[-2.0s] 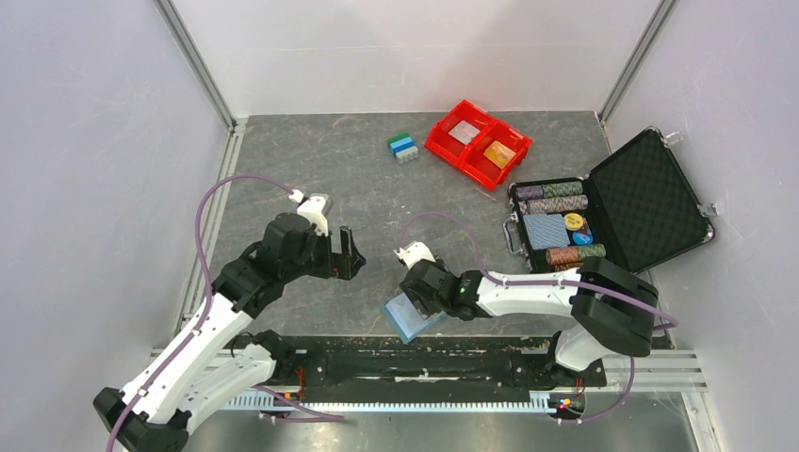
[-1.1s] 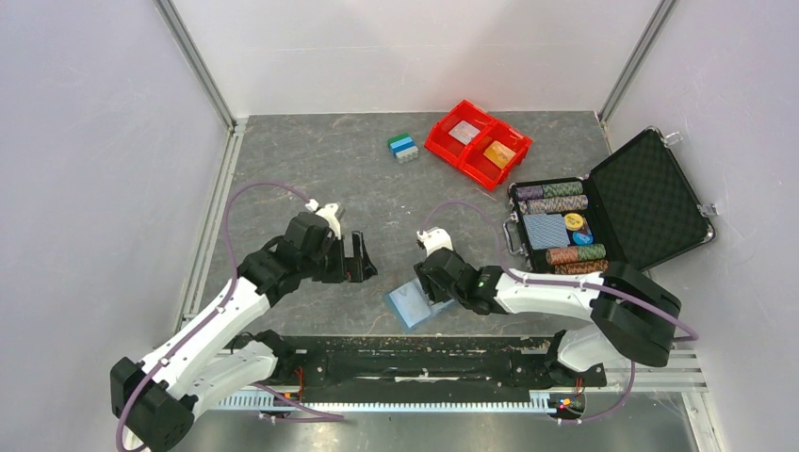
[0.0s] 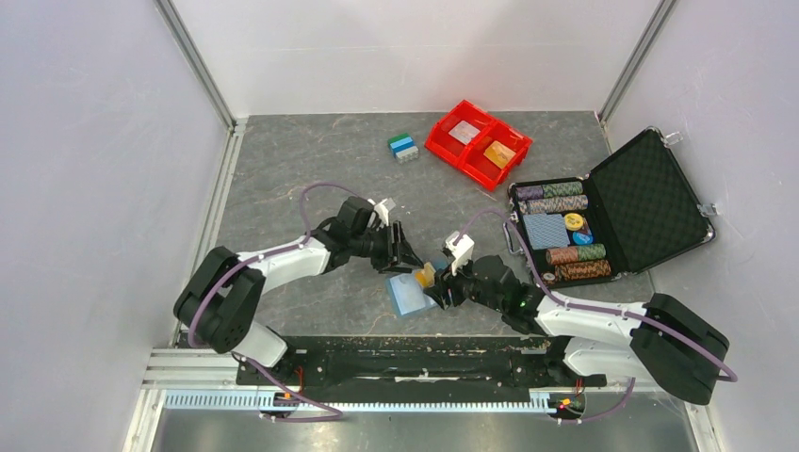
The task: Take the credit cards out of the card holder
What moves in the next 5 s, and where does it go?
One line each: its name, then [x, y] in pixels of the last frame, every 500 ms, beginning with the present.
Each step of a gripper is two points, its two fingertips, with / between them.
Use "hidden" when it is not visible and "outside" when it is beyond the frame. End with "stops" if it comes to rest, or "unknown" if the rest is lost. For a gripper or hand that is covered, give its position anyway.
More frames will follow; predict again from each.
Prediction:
orange credit card: [427, 277] [428, 276] [427, 267] [425, 253] [424, 245] [427, 244] [454, 196] [480, 159] [499, 148] [500, 144] [499, 151]
robot's left gripper: [412, 270]/[423, 266] [424, 271]/[424, 271] [422, 259]/[422, 259] [411, 245]/[411, 245] [410, 240]/[410, 240] [404, 243]/[410, 239] [379, 245]/[399, 240] [345, 240]/[376, 246] [339, 248]/[371, 257] stops
robot's right gripper: [425, 289]/[437, 276] [425, 288]/[439, 273] [426, 282]/[446, 266] [425, 265]/[438, 260] [433, 256]/[435, 256] [438, 253]/[438, 253] [454, 210]/[454, 210] [493, 167]/[493, 167] [504, 151]/[504, 151] stops

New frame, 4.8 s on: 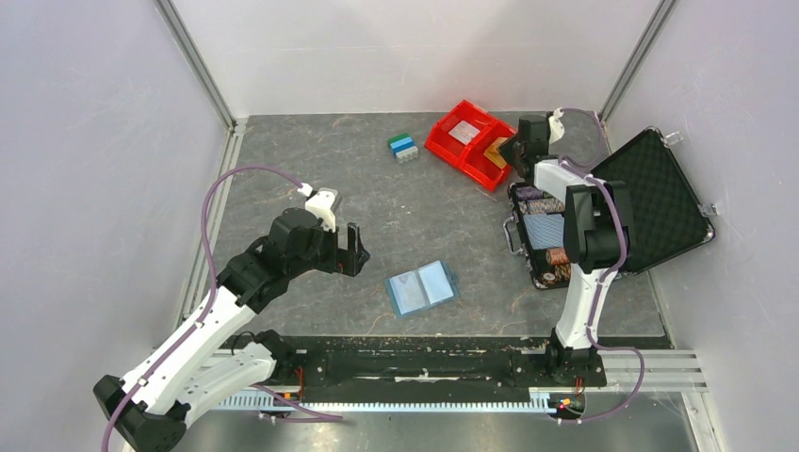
robot's left gripper: [335, 246]/[367, 254] [335, 246]/[367, 254] [334, 246]/[366, 254] [334, 246]/[366, 253] [333, 246]/[366, 253] [328, 249]/[361, 256] [339, 265]/[370, 269] [321, 257]/[354, 260] [304, 250]/[337, 252] stops
robot's right gripper: [504, 148]/[504, 148] [503, 143]/[504, 144] [506, 142]/[506, 143] [511, 141]/[511, 141] [512, 140]/[515, 144] [522, 110]/[528, 116] [466, 196]/[478, 199] [420, 273]/[438, 266] [397, 282]/[421, 271] [398, 292]/[423, 279] [398, 290]/[419, 280]

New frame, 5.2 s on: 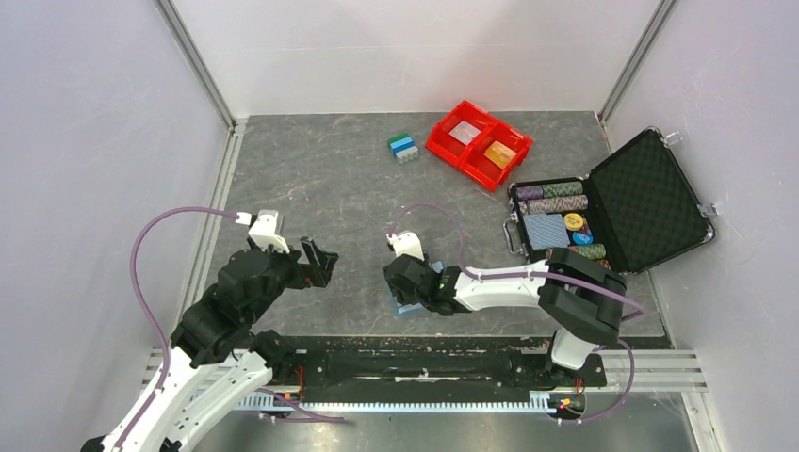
robot's left gripper: [302, 251]/[336, 253] [309, 254]/[342, 255] [347, 272]/[366, 270] [387, 278]/[389, 278] [405, 278]/[406, 278] [414, 279]/[415, 279] [422, 289]/[424, 289] [424, 285]/[427, 285] [408, 263]/[411, 263] [390, 290]/[392, 290] [397, 294]/[397, 294]
robot's right gripper: [398, 290]/[418, 281] [403, 286]/[418, 282] [410, 285]/[420, 284] [408, 286]/[416, 286] [408, 287]/[416, 286] [410, 282]/[427, 279] [428, 268]/[443, 263] [424, 273]/[431, 270] [419, 284]/[425, 282] [418, 290]/[423, 289] [416, 295]/[420, 294]

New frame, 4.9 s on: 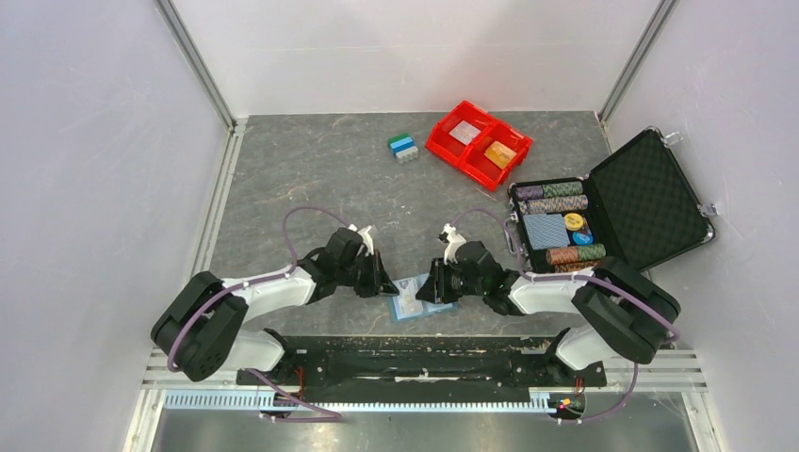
white credit card: [408, 297] [412, 297] [412, 297] [412, 297] [412, 297] [415, 296] [424, 292] [434, 290] [433, 291] [441, 286] [438, 284]
robot's left gripper: [397, 292]/[397, 292] [397, 297]/[397, 297] [397, 298]/[397, 298] [397, 298]/[397, 298] [397, 298]/[397, 298] [397, 299]/[397, 299] [398, 298]/[398, 298] [396, 298]/[399, 297] [396, 296]/[405, 294] [405, 293]/[414, 292] [405, 286]/[413, 285]
robot's right gripper: [417, 296]/[421, 295] [415, 294]/[420, 293] [418, 293]/[423, 292] [416, 295]/[422, 294] [419, 293]/[422, 292] [423, 293]/[423, 293] [436, 289]/[436, 289] [445, 285]/[445, 285] [446, 280]/[448, 280] stops

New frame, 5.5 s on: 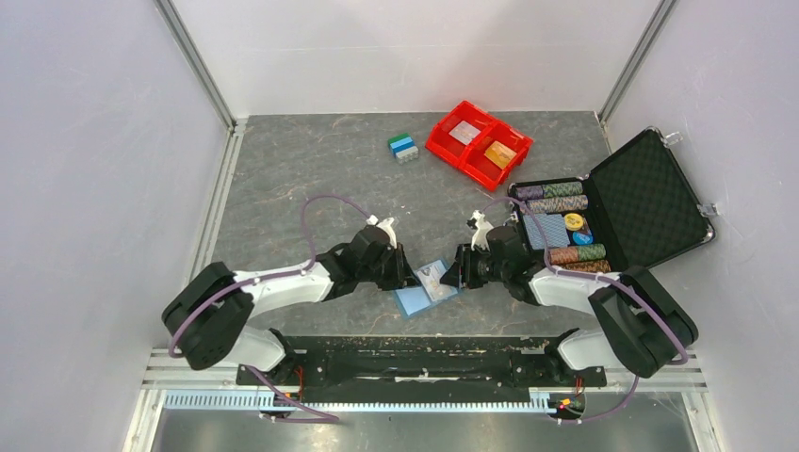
white credit card: [434, 282] [433, 282] [432, 282] [431, 277] [429, 267] [430, 263] [432, 266] [431, 285] [426, 303] stops
robot's left gripper: [418, 283]/[419, 283] [421, 290]/[422, 290] [423, 292]/[423, 291] [423, 292]/[424, 292] [413, 283]/[423, 282] [416, 267]/[428, 266] [427, 265]/[427, 265] [425, 285]/[425, 285] [420, 302]/[420, 302] [418, 307]/[418, 307] [413, 304]/[417, 307]
robot's right gripper: [441, 280]/[448, 279] [438, 283]/[445, 283] [438, 284]/[442, 284] [435, 287]/[435, 287] [436, 274]/[436, 274] [437, 265]/[437, 265] [438, 270]/[439, 269] [440, 253]/[444, 245] [435, 278]/[435, 273] [429, 293]/[428, 290] [427, 293]/[427, 293]

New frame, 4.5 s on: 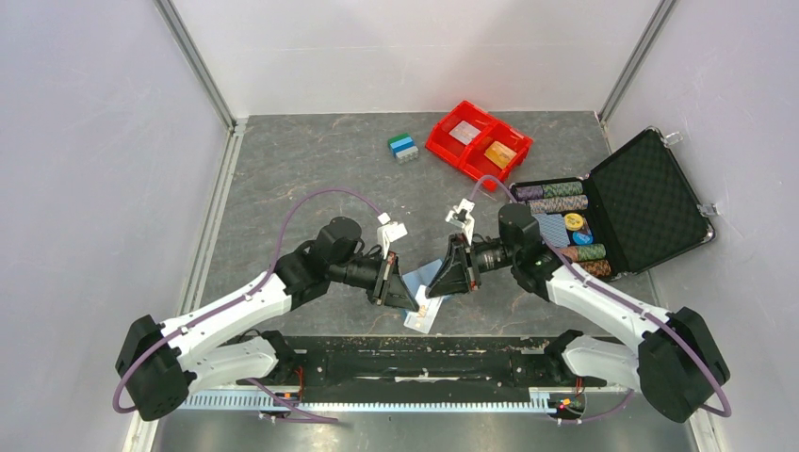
white credit card: [423, 310] [423, 302] [430, 252] [447, 168] [460, 141] [465, 122] [467, 116] [466, 120] [465, 125] [464, 130] [463, 131]
robot's left gripper: [418, 307]/[418, 307] [410, 302]/[417, 306] [366, 262]/[394, 274] [336, 249]/[369, 259] stops
robot's right gripper: [428, 294]/[428, 292] [427, 291]/[427, 291] [432, 241]/[432, 241] [460, 155]/[460, 155] [478, 131]/[478, 131] [478, 119]/[478, 119] stops

